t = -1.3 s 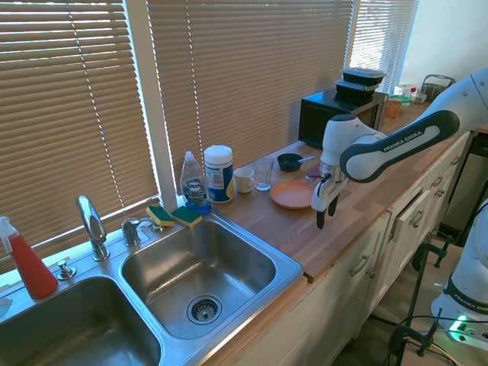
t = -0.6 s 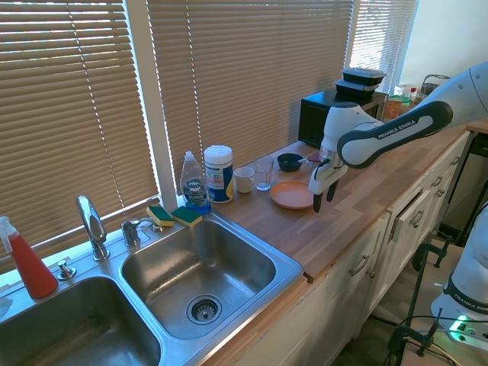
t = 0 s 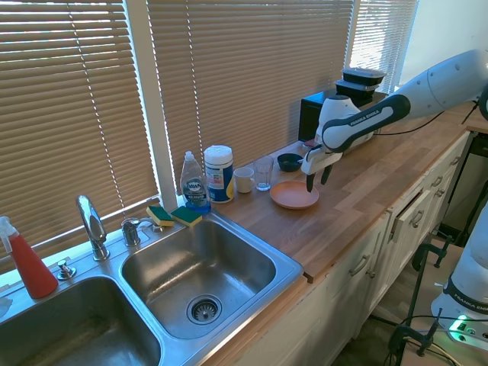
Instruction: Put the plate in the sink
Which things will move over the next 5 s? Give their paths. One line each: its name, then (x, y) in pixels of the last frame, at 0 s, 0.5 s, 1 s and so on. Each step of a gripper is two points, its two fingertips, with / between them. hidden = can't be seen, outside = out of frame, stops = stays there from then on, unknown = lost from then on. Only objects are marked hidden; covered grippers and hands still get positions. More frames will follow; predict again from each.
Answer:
orange plate: (294, 194) (294, 194) (294, 195) (293, 195) (291, 197) (291, 198) (288, 194) (277, 193) (252, 207) (231, 238) (216, 266)
gripper: (321, 186)/(308, 193) (315, 186)/(303, 190) (312, 190)/(300, 193) (309, 192)/(299, 194) (305, 194)/(300, 195) (302, 194)/(302, 194) (302, 193)/(302, 193) (294, 184)/(294, 184) (269, 194)/(269, 194) (244, 225)/(244, 225) (219, 260)/(219, 260)

